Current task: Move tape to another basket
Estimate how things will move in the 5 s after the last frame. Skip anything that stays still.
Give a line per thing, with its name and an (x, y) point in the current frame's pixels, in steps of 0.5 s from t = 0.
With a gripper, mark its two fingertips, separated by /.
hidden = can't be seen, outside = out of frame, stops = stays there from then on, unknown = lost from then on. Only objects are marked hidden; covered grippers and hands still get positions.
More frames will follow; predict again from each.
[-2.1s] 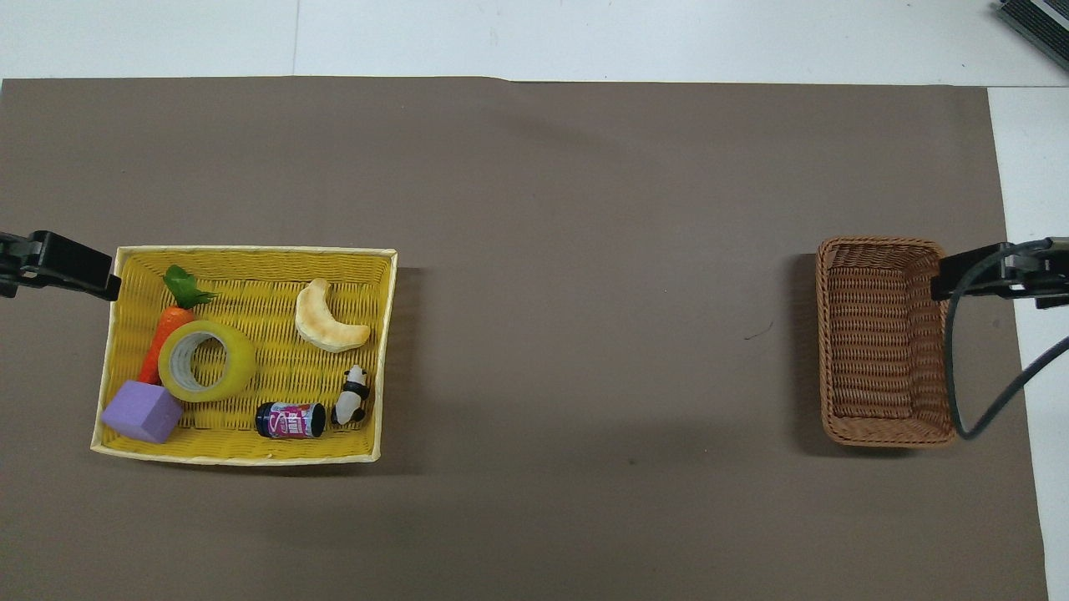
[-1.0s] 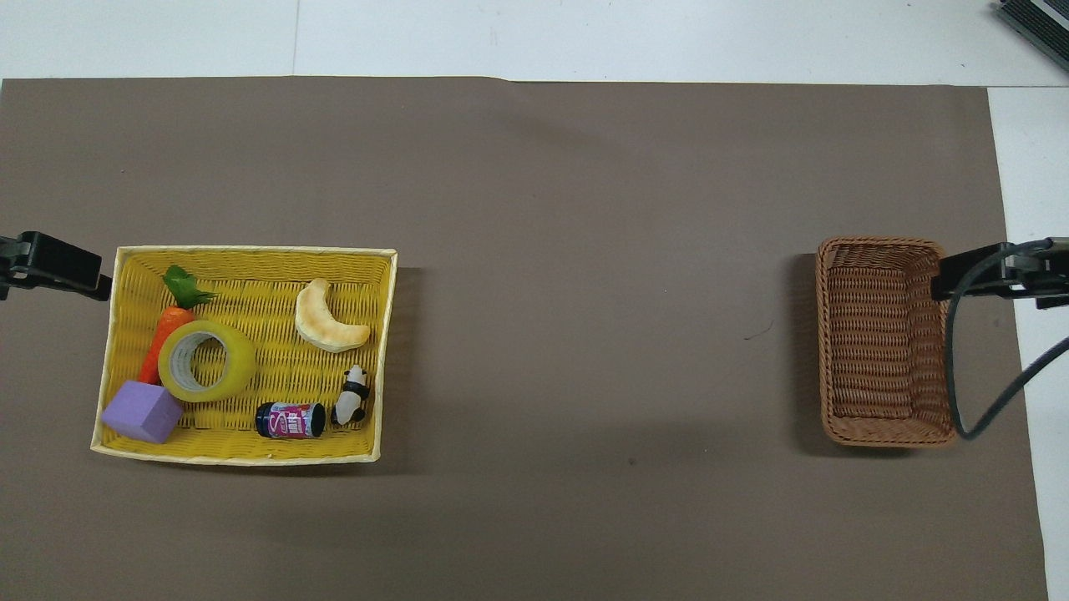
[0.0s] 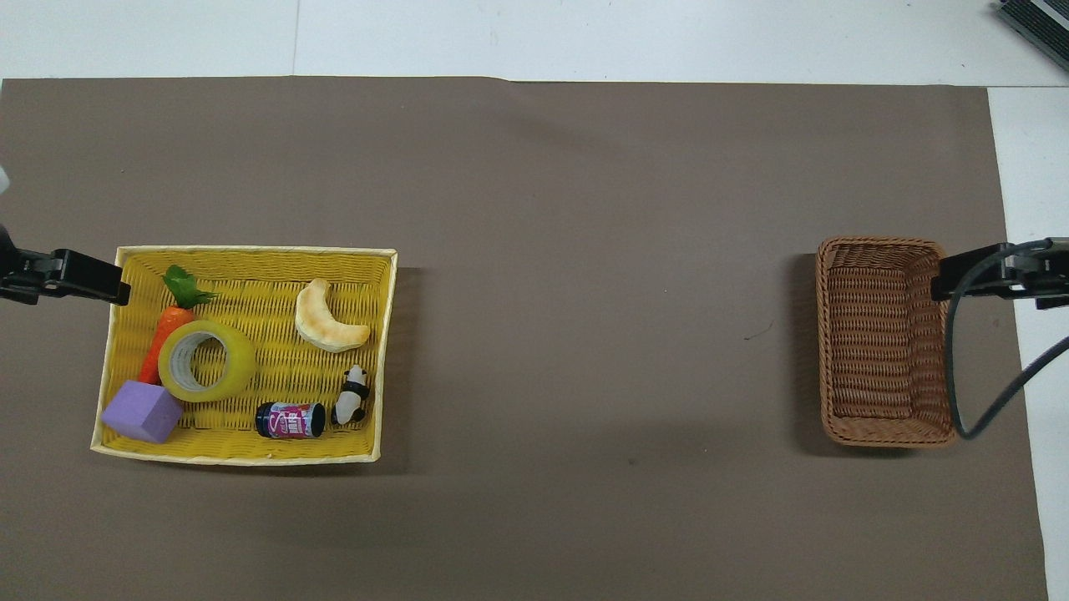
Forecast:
yellow tape roll: (207, 361) (207, 361) (207, 361) (208, 360) (208, 359) (193, 347) (172, 317) (225, 308) (369, 329) (474, 349) (550, 359)
robot's left gripper: (119, 294)/(32, 293) (121, 301)/(43, 294) (157, 316)/(90, 304) (192, 338)/(134, 328) (181, 353)/(166, 351) (166, 348)/(152, 346) (124, 314)/(108, 312) (192, 304)/(176, 305) (340, 328)/(324, 328) (441, 348)/(426, 350) (517, 360)/(501, 361)
robot's right gripper: (1038, 296)/(940, 288) (1038, 296)/(941, 288) (1038, 296)/(941, 289) (1038, 296)/(941, 289) (1039, 297)/(942, 289) (1039, 297)/(942, 289) (1034, 297)/(938, 289) (887, 302)/(805, 297) (697, 317)/(627, 291) (631, 314)/(572, 278) (593, 324)/(535, 294)

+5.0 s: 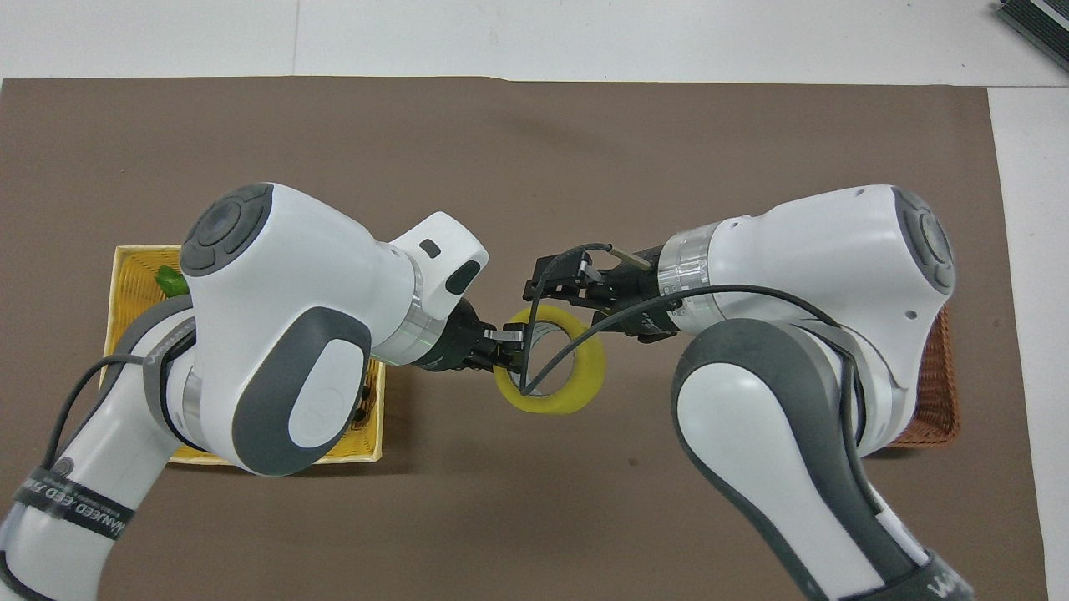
yellow tape roll: (550, 361) (548, 329) (549, 317) (552, 314) (567, 308) (703, 269) (845, 299) (880, 323) (879, 330) (879, 328) (881, 322)
robot's left gripper: (517, 360)/(501, 362) (516, 328)/(501, 331) (517, 319)/(501, 322) (521, 316)/(500, 320) (461, 261)/(400, 287) (333, 250)/(270, 273) (184, 264)/(104, 267) (135, 269)/(42, 265) (124, 269)/(30, 265) stops
robot's right gripper: (593, 323)/(534, 293) (596, 330)/(536, 311) (588, 329)/(541, 315) (569, 326)/(561, 324) (579, 321)/(579, 321) (707, 282)/(707, 282) (844, 310)/(844, 310) (883, 335)/(883, 335) (878, 340)/(878, 340) (894, 339)/(871, 327) (948, 306)/(908, 293)

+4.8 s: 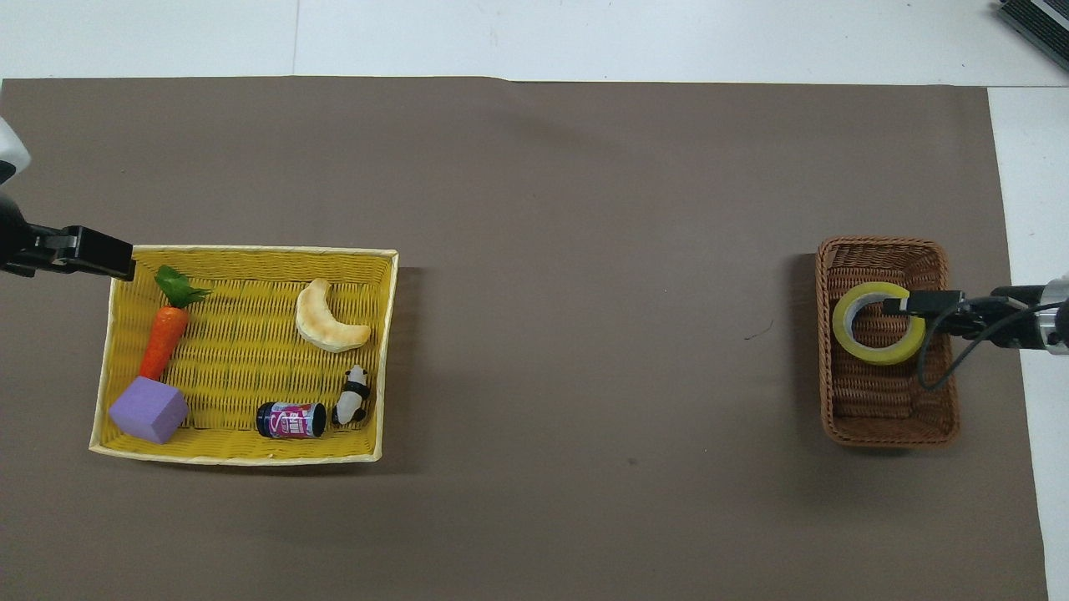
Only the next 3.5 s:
robot's right gripper: (922, 322)/(886, 306) (991, 278)/(941, 274) (986, 267)/(915, 263) (1047, 285)/(958, 277) outside/(981, 285) outside/(982, 299) outside/(982, 310) outside/(981, 308)

